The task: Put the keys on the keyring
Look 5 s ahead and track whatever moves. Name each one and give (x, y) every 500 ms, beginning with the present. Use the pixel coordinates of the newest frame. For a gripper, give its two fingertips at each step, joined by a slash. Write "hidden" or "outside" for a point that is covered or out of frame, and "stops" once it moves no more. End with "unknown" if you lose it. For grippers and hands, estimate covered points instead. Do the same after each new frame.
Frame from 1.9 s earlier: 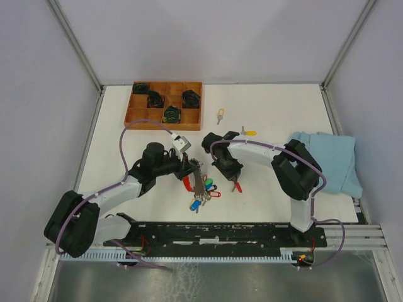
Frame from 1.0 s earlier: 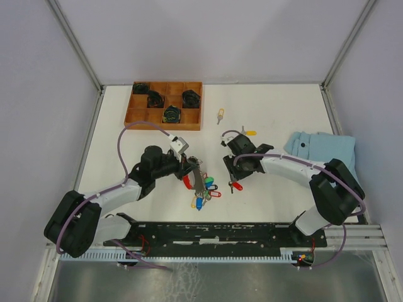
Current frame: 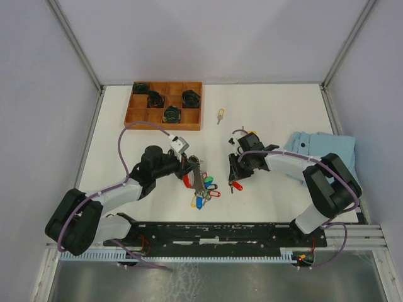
key with red tag: (236, 186) (234, 187) (234, 184) (233, 173) (229, 169) (220, 171) (214, 173) stops
robot's left gripper: (198, 165)/(198, 165) (198, 166)/(198, 166) (198, 167)/(198, 167) (203, 169)/(203, 169) (204, 170)/(204, 170) (205, 171)/(205, 171) stops
robot's right gripper: (230, 180)/(233, 179) (231, 181)/(233, 180) (233, 180)/(233, 180) (234, 166)/(234, 166) (226, 168)/(226, 168) (215, 174)/(215, 174) (212, 173)/(212, 173) (211, 169)/(211, 169) stops

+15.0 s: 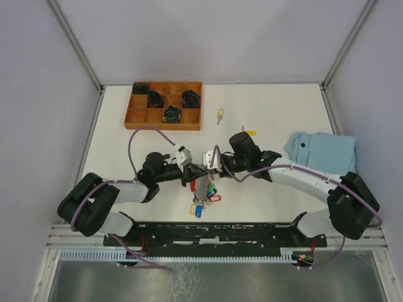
keyring with coloured keys: (203, 191) (202, 191) (203, 186) (204, 183) (204, 182) (204, 182) (204, 182) (204, 184) (205, 185) stops
robot's left gripper: (207, 173)/(207, 173) (206, 171)/(206, 171) (205, 167)/(205, 167) (205, 165)/(205, 165) (205, 165)/(205, 165) (205, 164)/(205, 164) (205, 164)/(205, 164) (205, 164)/(205, 164) (205, 166)/(205, 166) (202, 169)/(203, 171) (205, 173)/(207, 176)
robot's right gripper: (210, 173)/(210, 173) (210, 172)/(210, 172) (210, 173)/(210, 173) (209, 173)/(209, 171) (208, 173)/(209, 167) (208, 172)/(210, 166) (208, 166)/(209, 164) (208, 167)/(208, 167) (210, 169)/(210, 169) (211, 171)/(211, 171) (211, 173)/(211, 173)

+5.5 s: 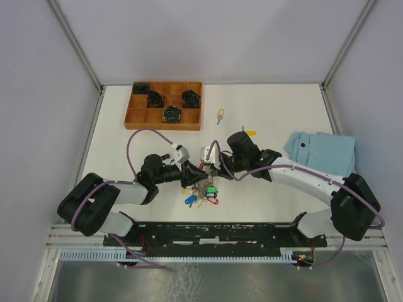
robot's left gripper: (207, 174)/(208, 176) (208, 173)/(208, 173) (206, 171)/(206, 171) (204, 168)/(204, 168) (203, 169)/(203, 169) (204, 169)/(204, 169) (203, 168)/(203, 168) (203, 165)/(203, 165) (200, 165)/(204, 168) (202, 171)/(206, 175) (206, 170)/(207, 172)
robot's right gripper: (211, 174)/(211, 174) (211, 174)/(211, 174) (210, 173)/(210, 173) (215, 174)/(217, 165) (209, 173)/(211, 165) (208, 172)/(209, 166) (207, 170)/(207, 170) (206, 170)/(206, 170) (210, 168)/(210, 168) stops

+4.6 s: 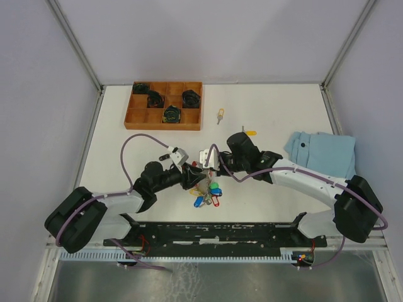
keyring with coloured keys: (207, 188) (204, 189) (202, 190) (198, 190) (196, 191) (197, 192) stops
robot's right gripper: (210, 169)/(210, 169) (210, 170)/(210, 170) (211, 173)/(211, 173) (206, 177)/(206, 177) (208, 174)/(208, 174) (208, 171)/(208, 171) (209, 174)/(209, 174) (214, 177)/(214, 177) (213, 177)/(213, 171) (206, 176)/(207, 166) (207, 172)/(207, 167)

